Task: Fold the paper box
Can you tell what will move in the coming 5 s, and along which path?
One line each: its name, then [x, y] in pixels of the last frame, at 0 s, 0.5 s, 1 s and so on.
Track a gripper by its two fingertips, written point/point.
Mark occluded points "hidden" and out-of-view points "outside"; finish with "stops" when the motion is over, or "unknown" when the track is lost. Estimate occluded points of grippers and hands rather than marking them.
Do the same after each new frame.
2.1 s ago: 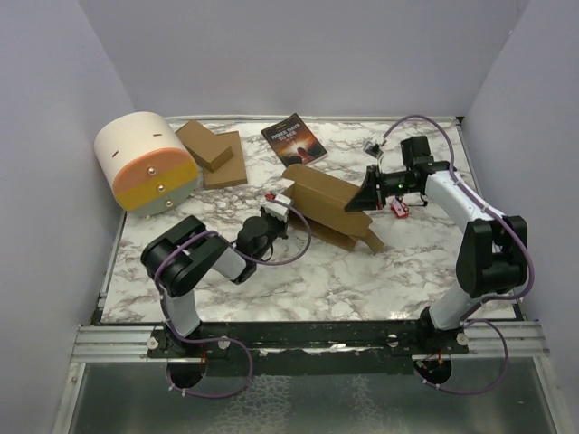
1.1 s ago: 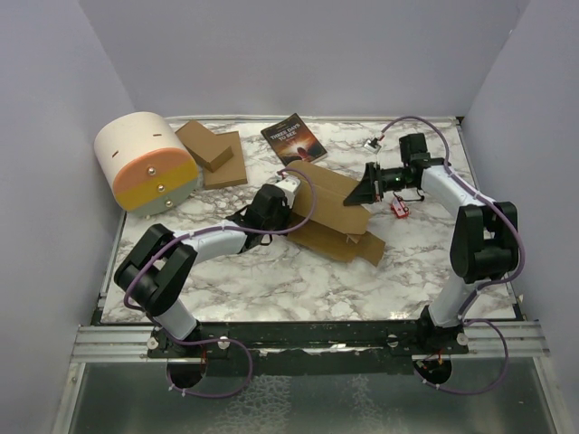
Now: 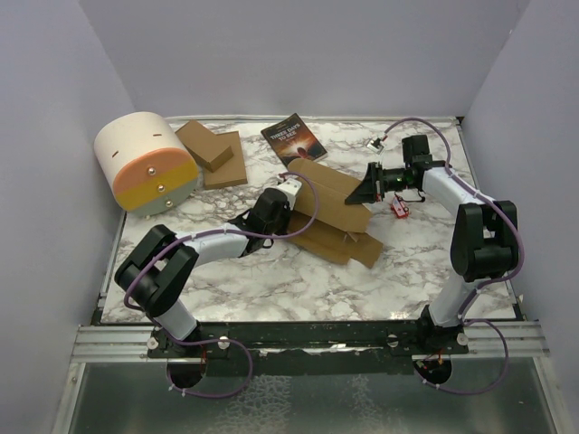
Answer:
robot's left gripper: [286, 218]/[287, 219] [286, 215]/[289, 216] [288, 213]/[290, 214] [282, 219]/[288, 222] [284, 223]/[284, 223] [283, 222]/[283, 222] [280, 222]/[284, 224] [277, 222]/[285, 225] [276, 227]/[282, 230] [268, 216]/[291, 226] [260, 188]/[282, 196]

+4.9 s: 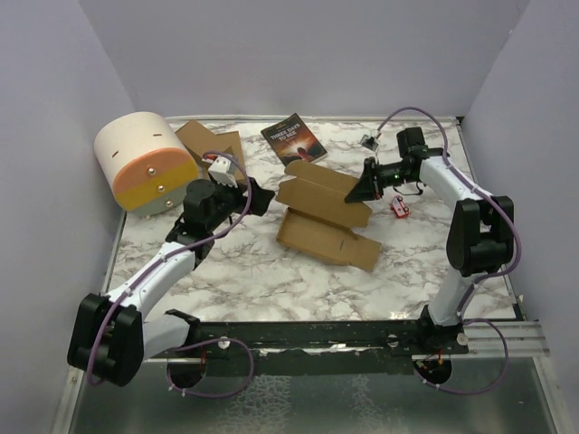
brown cardboard box: [326, 215] [319, 221] [319, 222] [319, 225] [315, 223] [312, 222] [313, 221] [314, 220] [314, 219] stops
robot's left gripper: [251, 186]/[275, 192] [274, 192]/[290, 203] [287, 200]/[288, 202] [283, 210]/[283, 210] [276, 208]/[279, 211] [278, 209]/[278, 209] [277, 209]/[278, 209] [280, 212]/[280, 212] stops
robot's right gripper: [345, 200]/[345, 199] [333, 202]/[333, 201] [334, 201]/[333, 200] [341, 201]/[342, 189] [359, 220]/[367, 205] [365, 221]/[376, 214] [364, 221]/[369, 200] [358, 200]/[358, 198] [351, 195]/[352, 193] [342, 200]/[342, 199] [337, 207]/[338, 205]

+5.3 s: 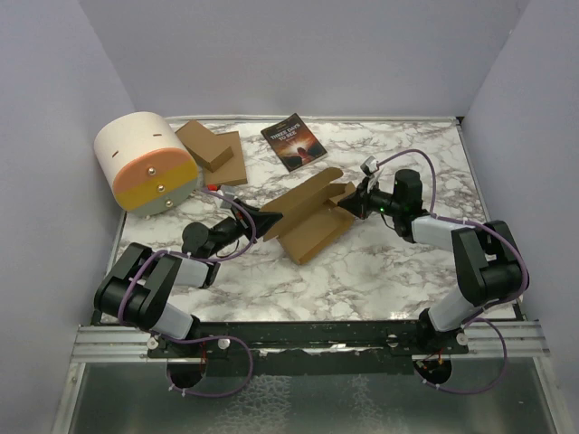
brown cardboard box: [309, 215] [316, 221] [313, 215] [317, 221] [316, 219] [317, 218] [319, 219] [321, 221] [322, 217] [325, 214] [327, 214]
robot's left gripper: [282, 212]/[282, 213] [283, 214]/[283, 214] [281, 209]/[281, 209] [287, 214]/[287, 214] [288, 212]/[289, 212] [290, 213]/[290, 213] [297, 216]/[297, 216] [297, 215]/[297, 215] [292, 212]/[292, 213] stops
robot's right gripper: [338, 203]/[339, 202] [341, 199]/[342, 198] [344, 204]/[345, 204] [339, 210]/[340, 209] [336, 210]/[337, 209] [333, 215]/[334, 215] [332, 213]/[333, 213] [328, 215]/[329, 214] [350, 207]/[355, 193] [373, 214]/[376, 211] [365, 217]/[376, 212]

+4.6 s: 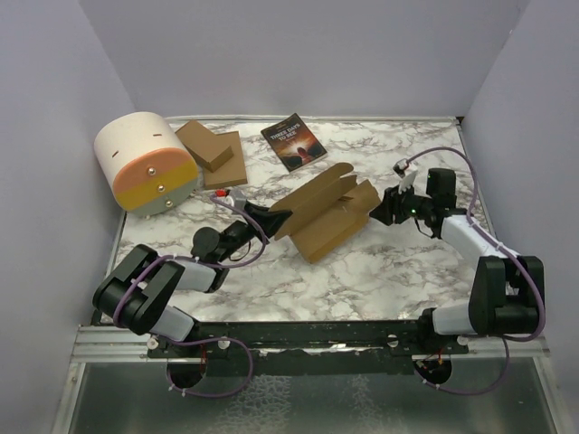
robot's right gripper: [371, 213]/[379, 208] [364, 218]/[374, 214] [350, 227]/[355, 223] [348, 233]/[353, 229] [351, 237]/[352, 235] [349, 241]/[353, 236] [348, 244]/[350, 240] [349, 245]/[349, 244] [361, 223]/[364, 217] [380, 205]/[389, 190] [376, 209]/[380, 202]

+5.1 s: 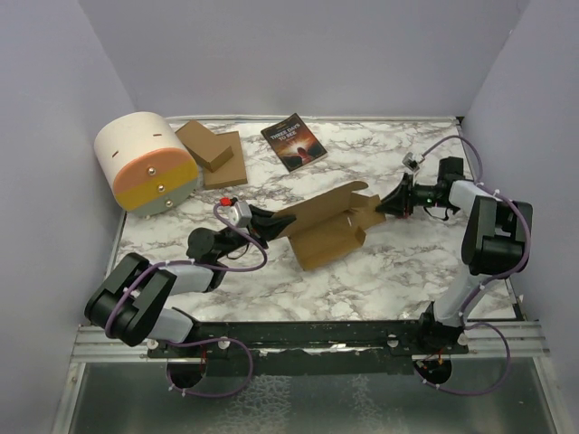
brown cardboard box: [327, 224] [327, 209] [325, 213] [324, 221] [323, 225] stops
robot's left gripper: [295, 215]/[295, 215] [296, 204]/[296, 204] [300, 203]/[300, 203] [299, 212]/[299, 213] stops
robot's right gripper: [377, 208]/[378, 204] [375, 204]/[375, 203] [363, 212]/[364, 210] [359, 214]/[361, 208] [356, 223]/[356, 216] [356, 224]/[355, 216] [355, 221]/[353, 220] [353, 224]/[353, 224] [353, 224]/[355, 221] [348, 233]/[351, 228] [347, 229]/[350, 225]

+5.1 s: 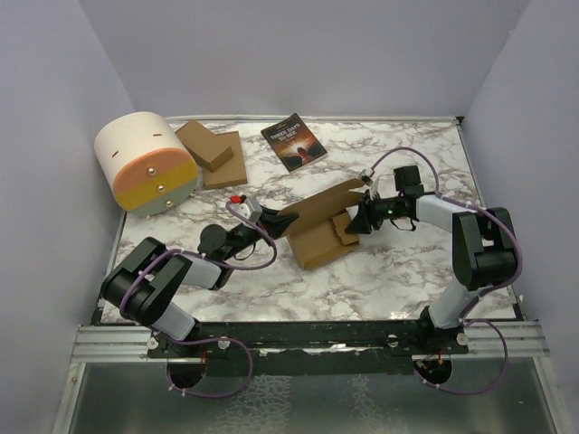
robot's right gripper: [346, 230]/[349, 225] [346, 229]/[351, 222] [345, 221]/[350, 213] [344, 218]/[349, 208] [339, 217]/[344, 207] [337, 214]/[342, 205] [340, 221]/[346, 209] [343, 224]/[351, 209] [345, 227]/[352, 214] [348, 226]/[349, 225] [349, 224]/[350, 222]

